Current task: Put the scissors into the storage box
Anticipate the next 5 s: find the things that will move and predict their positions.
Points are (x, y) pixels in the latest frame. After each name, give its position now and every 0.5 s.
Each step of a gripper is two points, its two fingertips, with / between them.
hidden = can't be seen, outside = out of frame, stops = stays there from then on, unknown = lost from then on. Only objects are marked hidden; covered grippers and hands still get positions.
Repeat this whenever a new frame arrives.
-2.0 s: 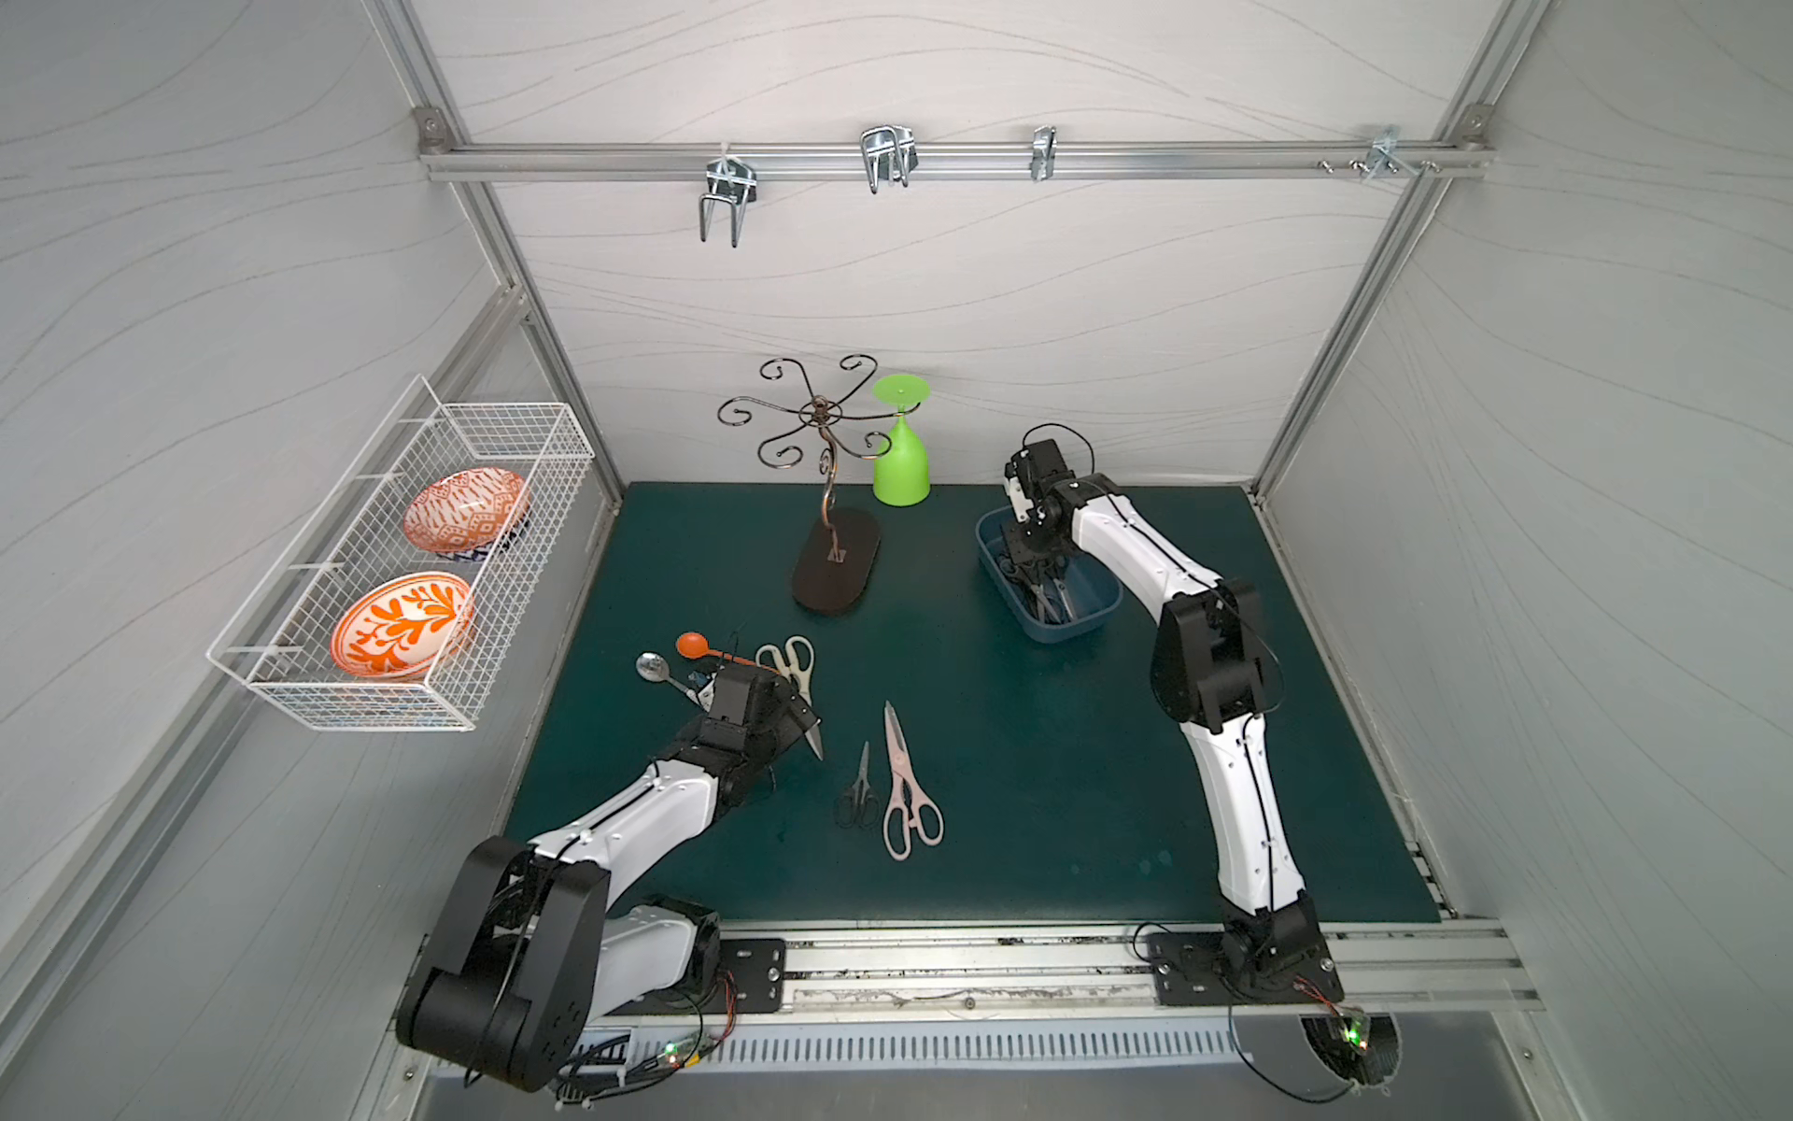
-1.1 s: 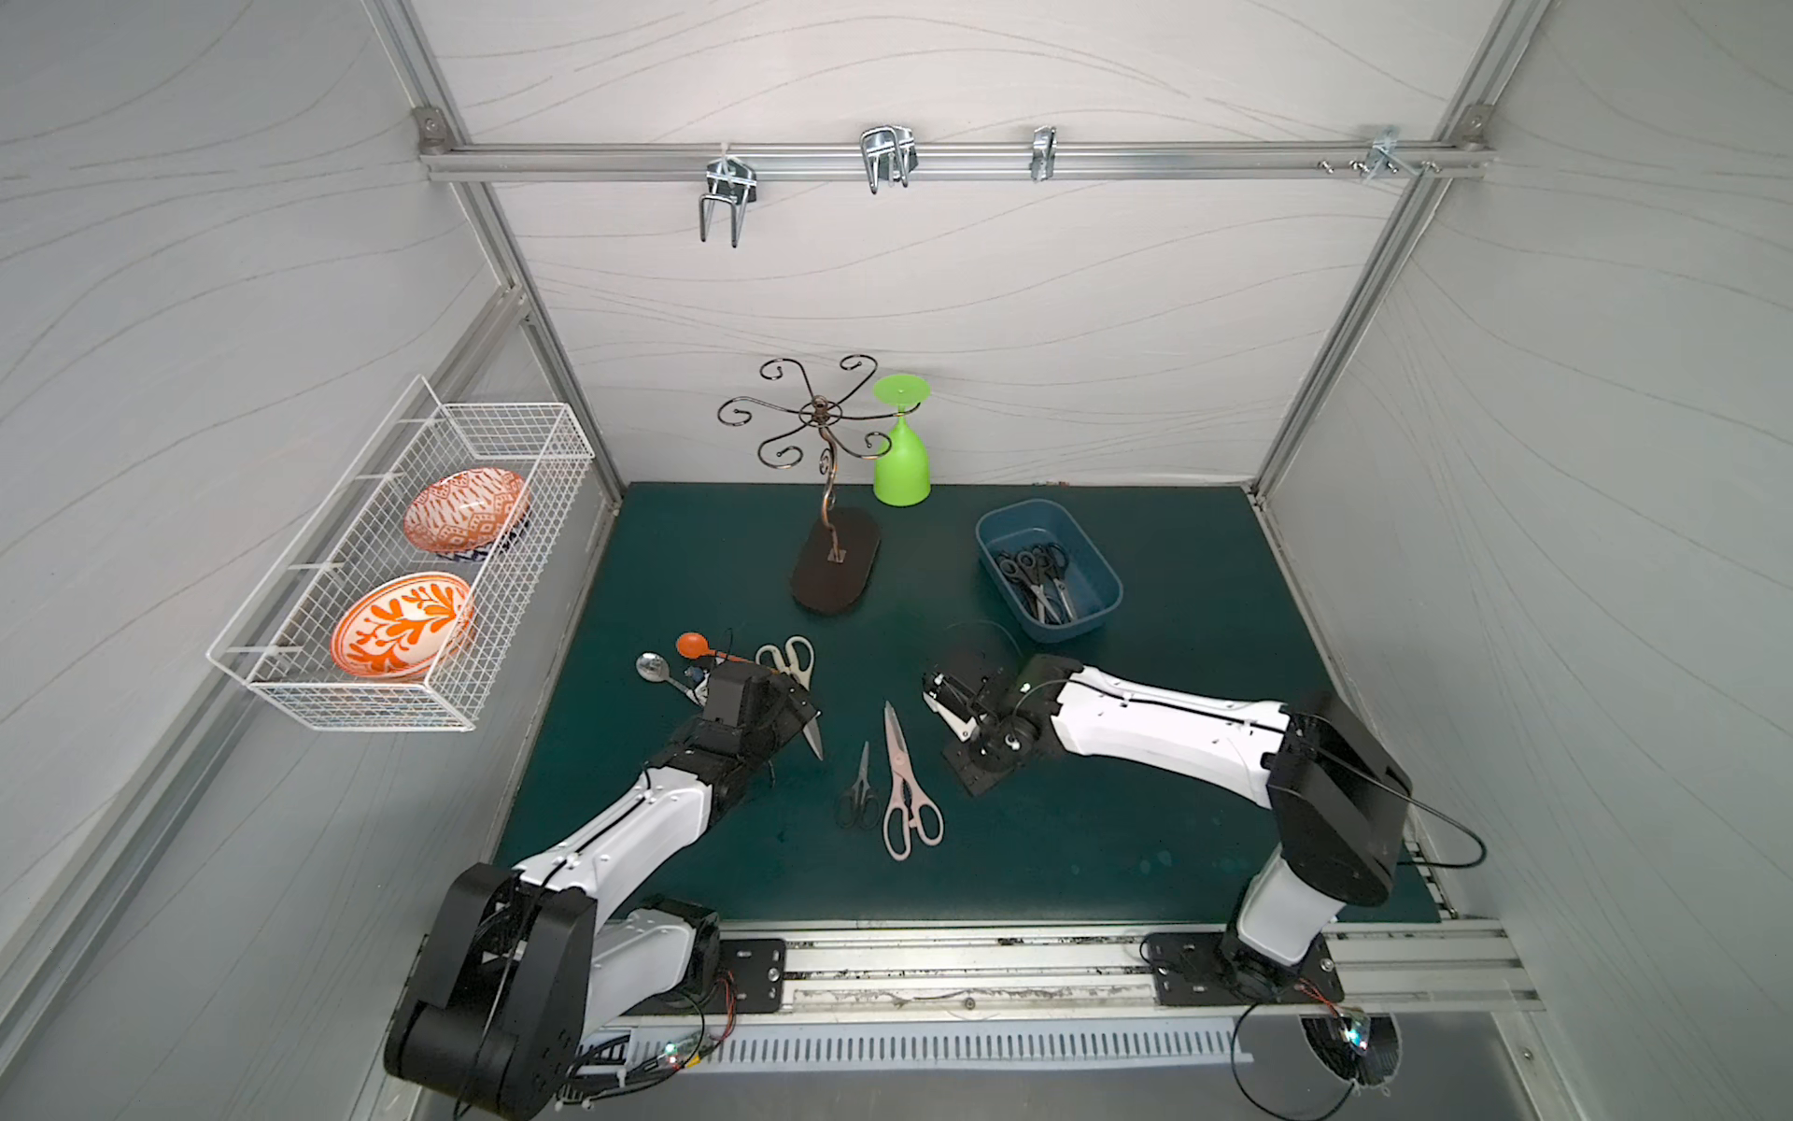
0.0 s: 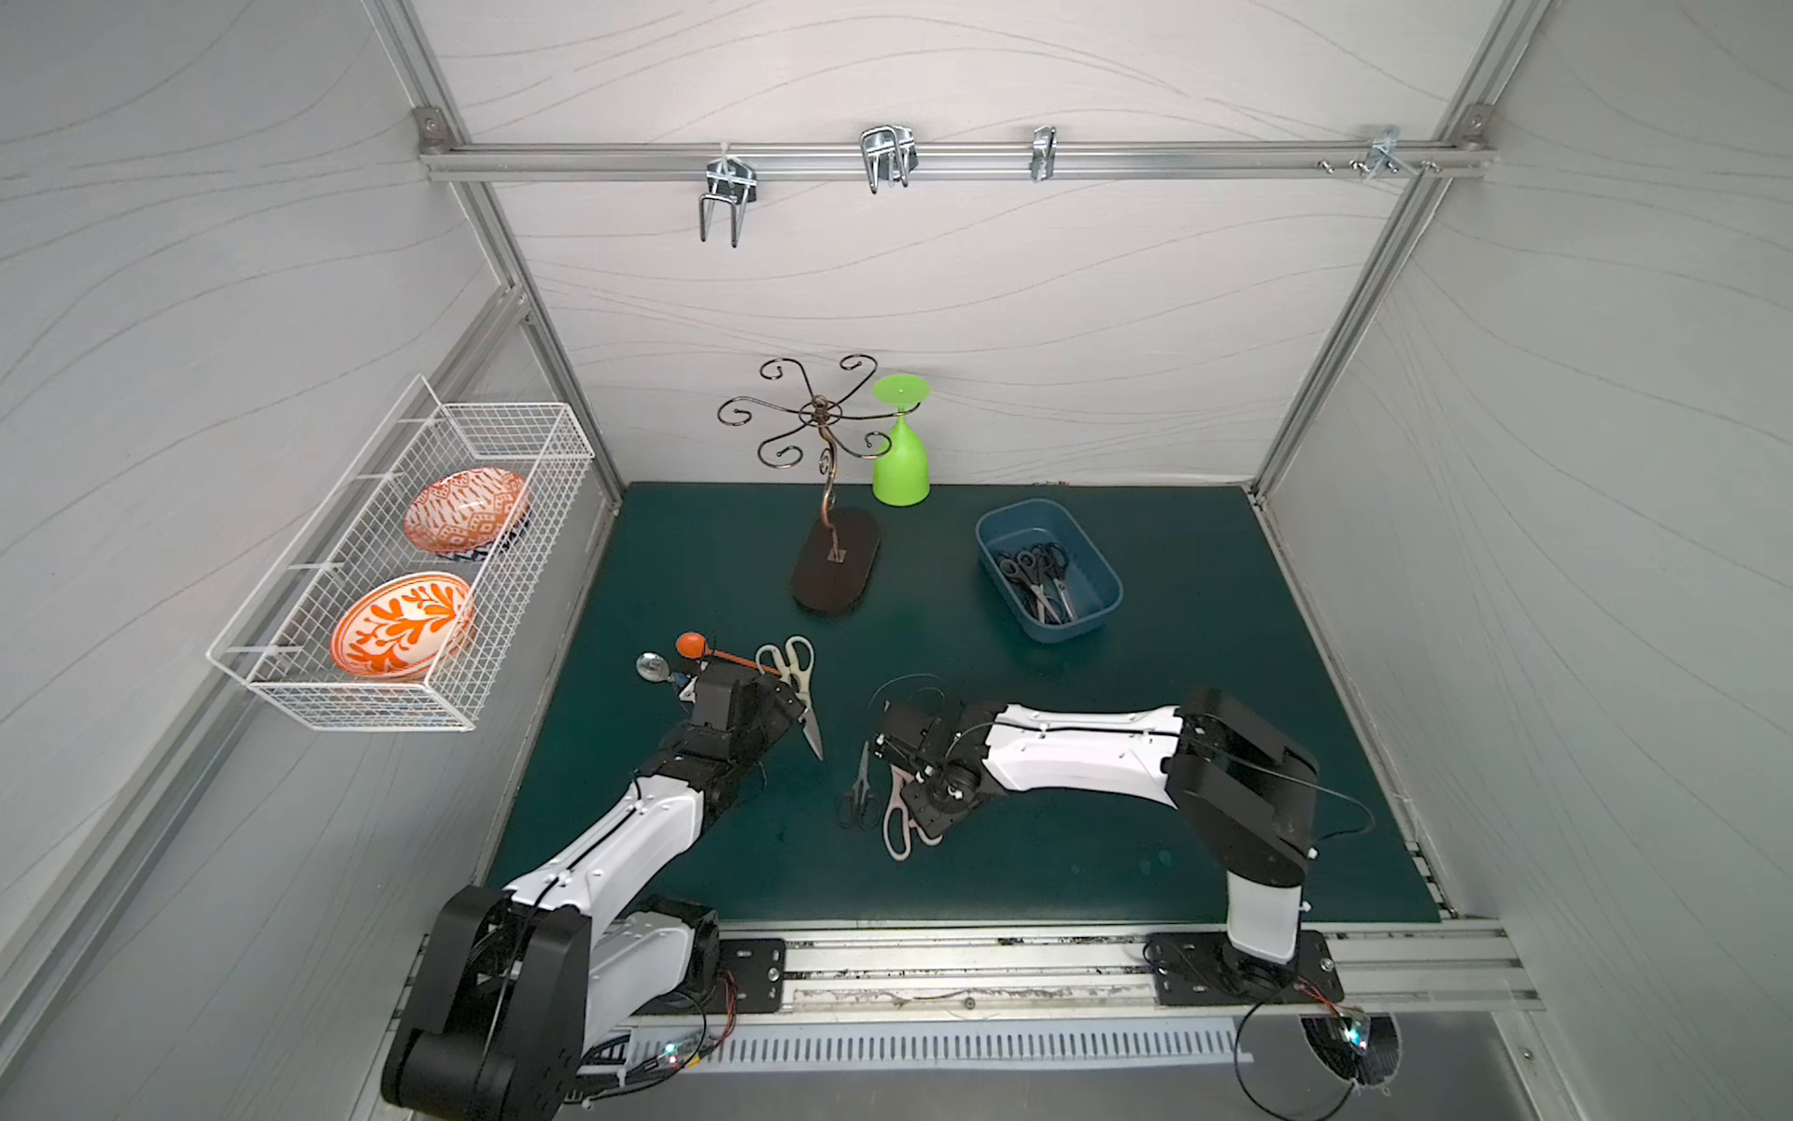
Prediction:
pink scissors: (908, 788) (908, 782) (908, 779) (959, 681) (1008, 594) (1039, 560) (1040, 575) (1046, 587) (1056, 589) hidden hidden
left gripper: (784, 689)/(801, 709) (784, 689)/(801, 709) (784, 689)/(801, 709) (786, 691)/(803, 711) (788, 693)/(805, 712) (791, 694)/(810, 714) (793, 689)/(812, 709) (793, 687)/(812, 707) (790, 682)/(810, 703) (769, 664)/(773, 700) (767, 646)/(758, 688)
right gripper: (905, 802)/(933, 832) (910, 804)/(927, 824) (910, 802)/(927, 821) (967, 699)/(982, 720) (1019, 607)/(1033, 628) (1048, 571)/(1062, 588) (1049, 583)/(1066, 600) (1053, 589)/(1073, 608) (1035, 582)/(1063, 605) (995, 608)/(1019, 638) (989, 632)/(1009, 667)

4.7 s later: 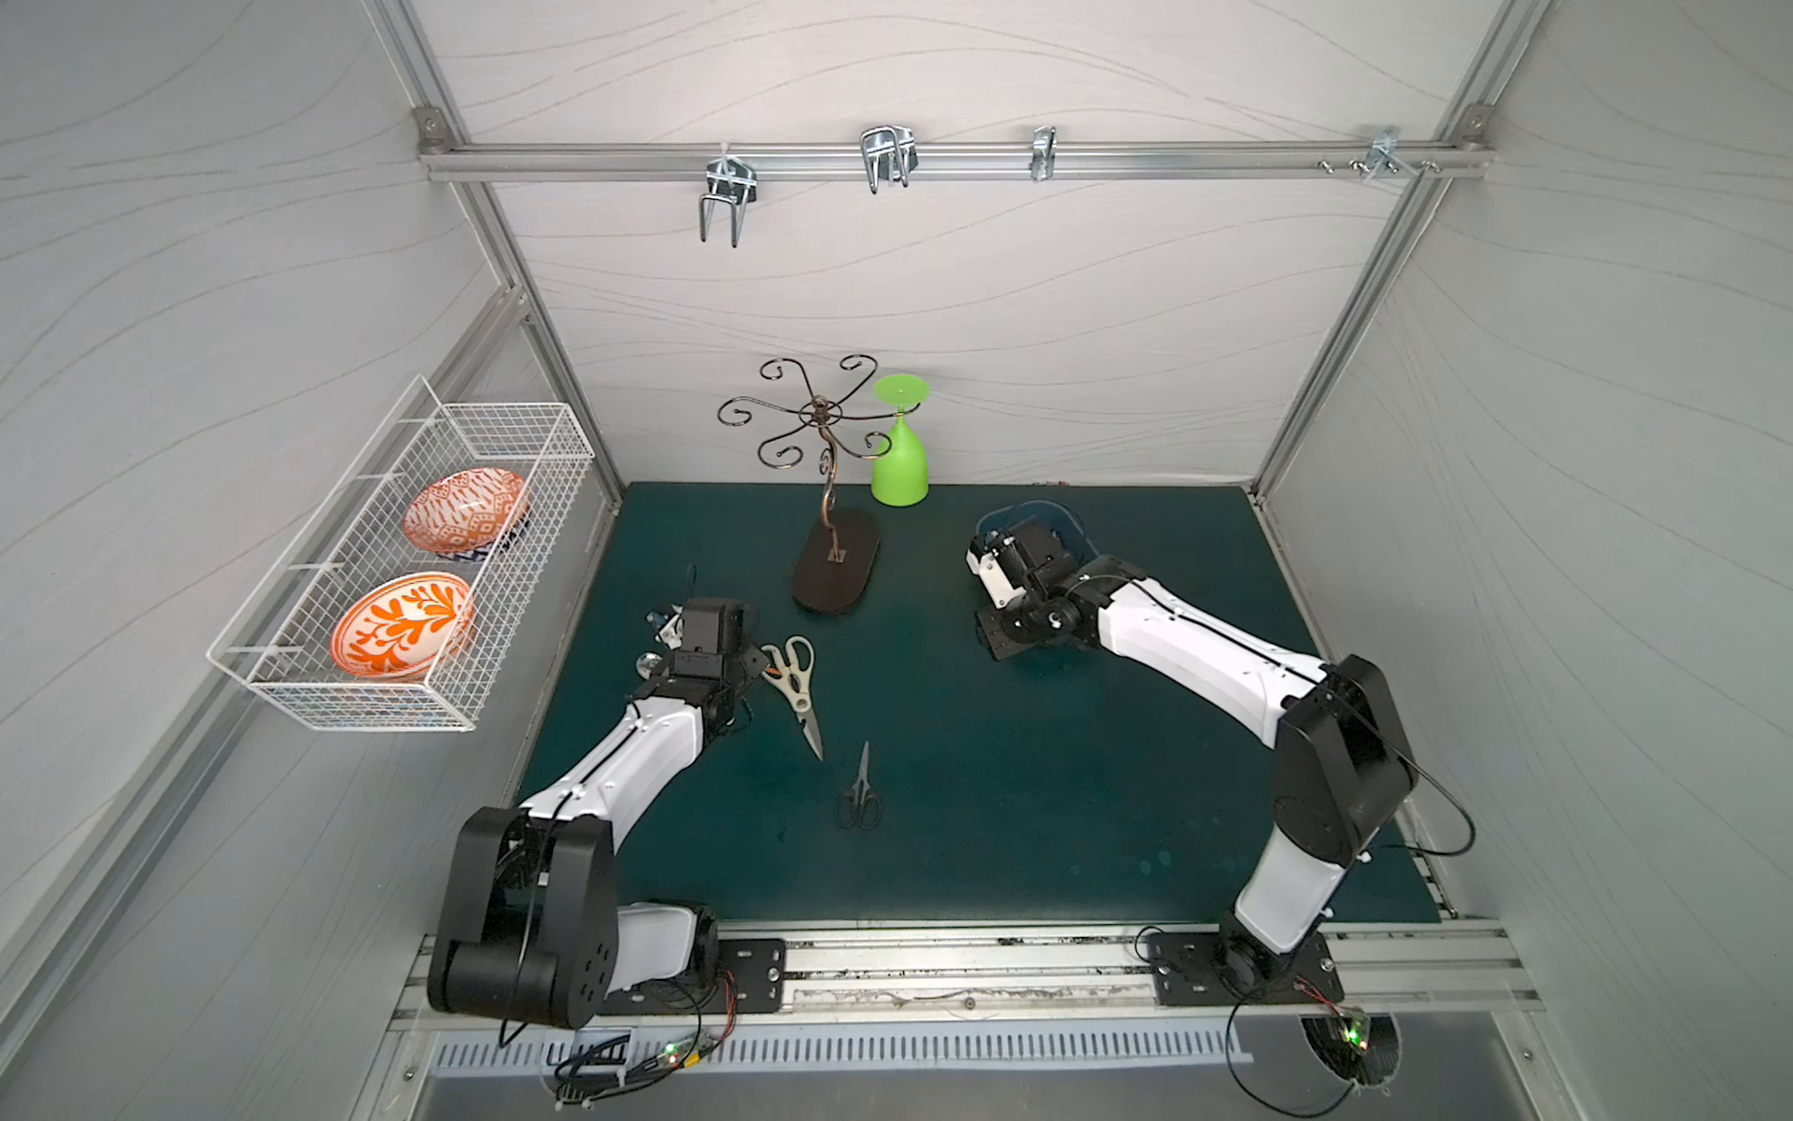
cream-handled scissors: (796, 689) (796, 689) (796, 689) (796, 689) (798, 692) (801, 692) (803, 690) (801, 686) (801, 692) (815, 687) (922, 628)
left gripper: (756, 653)/(751, 698) (773, 642)/(762, 681) (784, 653)/(765, 692) (787, 653)/(768, 692) (790, 650)/(773, 687) (798, 650)/(779, 675) (800, 648)/(783, 671) (798, 644)/(784, 663) (798, 650)/(784, 667) (810, 645)/(796, 664) (910, 586)/(899, 605)
right gripper: (981, 625)/(1000, 659) (995, 636)/(1014, 673) (1025, 631)/(1042, 664) (1025, 631)/(1042, 664) (1028, 628)/(1045, 661) (1031, 625)/(1048, 659) (1033, 625)/(1050, 659) (1035, 626)/(1051, 659) (1037, 628)/(1053, 661) (1042, 625)/(1056, 659) (1104, 608)/(1107, 642)

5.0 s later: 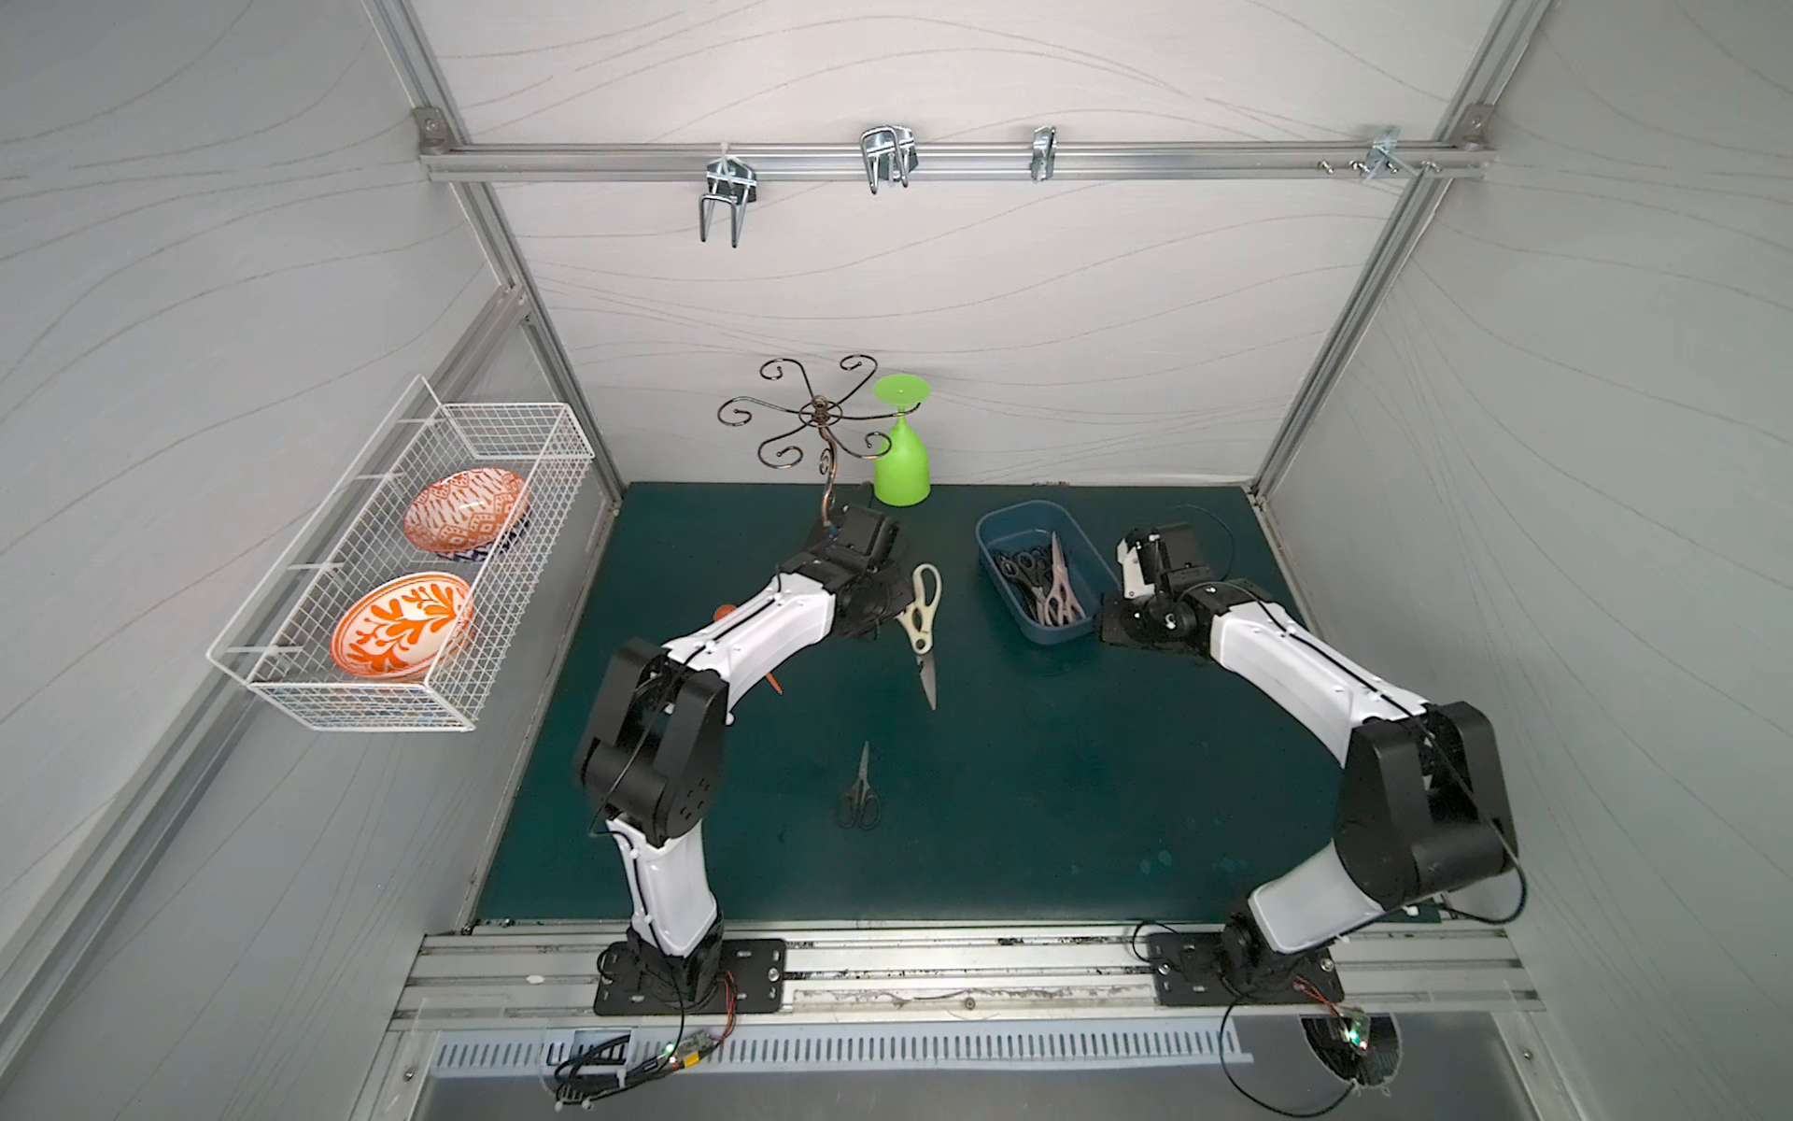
pink scissors: (1059, 589) (1059, 589) (1059, 589) (1059, 589) (1056, 586) (1034, 614) stops
cream-handled scissors: (922, 628) (997, 575) (1003, 580) (992, 572) (989, 569) (983, 574) (983, 563) (1004, 591) (1010, 603) stops
blue storage box: (1048, 572) (1048, 572) (1048, 572) (1048, 572) (1042, 572) (1017, 600) stops
left gripper: (910, 586)/(899, 605) (983, 546)/(972, 566) (986, 549)/(978, 569) (972, 544)/(964, 563) (969, 541)/(961, 561) (967, 546)/(958, 566) (969, 535)/(961, 555) (993, 561)/(982, 583) (993, 560)/(975, 587) (941, 579)/(919, 615) (801, 685)/(781, 719)
right gripper: (1104, 608)/(1107, 642) (1129, 597)/(1126, 631) (1115, 552)/(1118, 580) (1104, 561)/(1110, 586) (1098, 569)/(1107, 594) (1073, 600)/(1084, 628) (1073, 602)/(1084, 631) (1122, 579)/(1129, 612) (1097, 589)/(1105, 624) (1018, 647)/(1032, 683) (898, 769)/(926, 805)

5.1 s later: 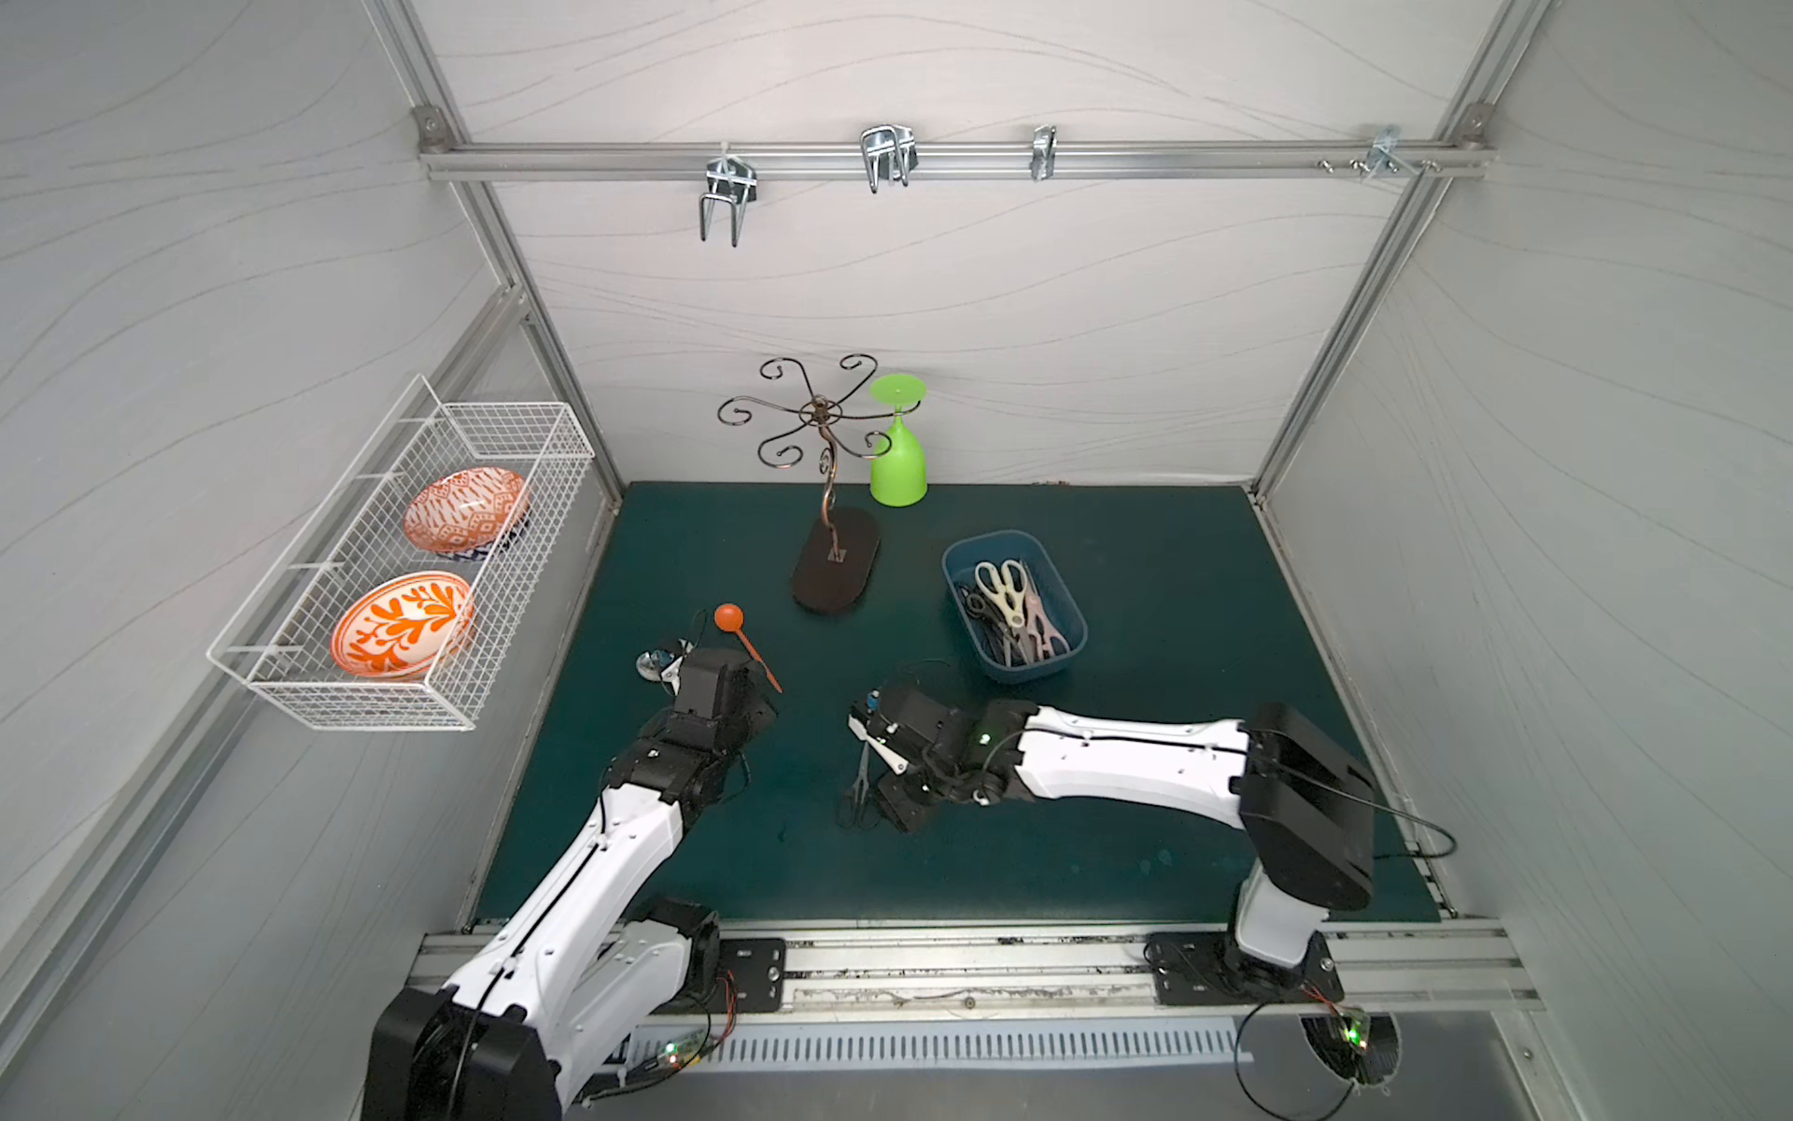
small black scissors: (860, 788) hidden hidden hidden (869, 775) (871, 771) (870, 772) (866, 775) (882, 739) (954, 632) (1019, 612)
right gripper: (874, 793)/(905, 830) (841, 795)/(870, 830) (840, 788)/(869, 821) (849, 776)/(877, 809) (862, 765)/(891, 795) (872, 767)/(894, 793) (873, 778)/(894, 802) (870, 784)/(886, 803) (888, 750)/(905, 770) (962, 646)/(978, 666) (1024, 615)/(1039, 631)

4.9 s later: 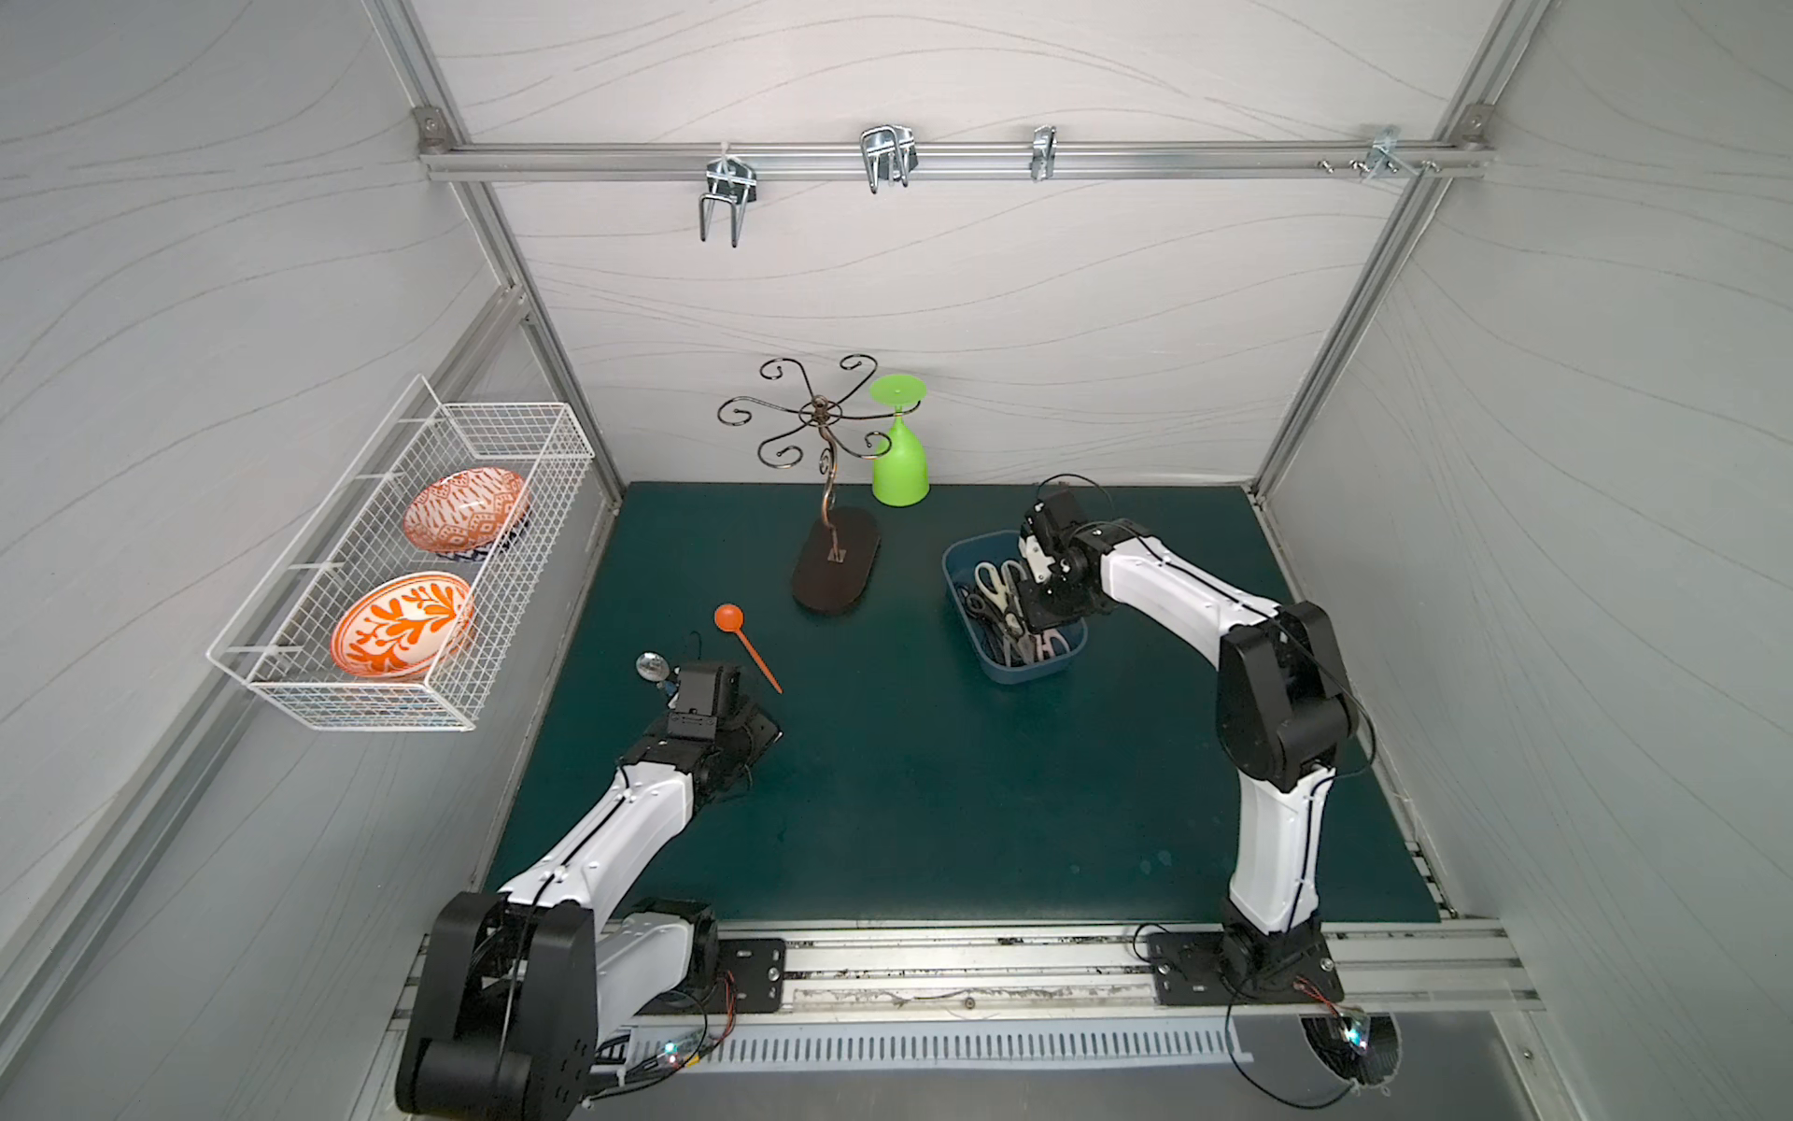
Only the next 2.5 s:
left gripper: (779, 729)/(751, 768) (782, 715)/(751, 759) (765, 650)/(737, 698) (757, 649)/(730, 675) (773, 667)/(740, 673) (773, 667)/(740, 673)
right gripper: (1025, 614)/(1039, 631) (1020, 619)/(1039, 633) (1084, 583)/(1093, 617) (1129, 642)/(1134, 677) stops

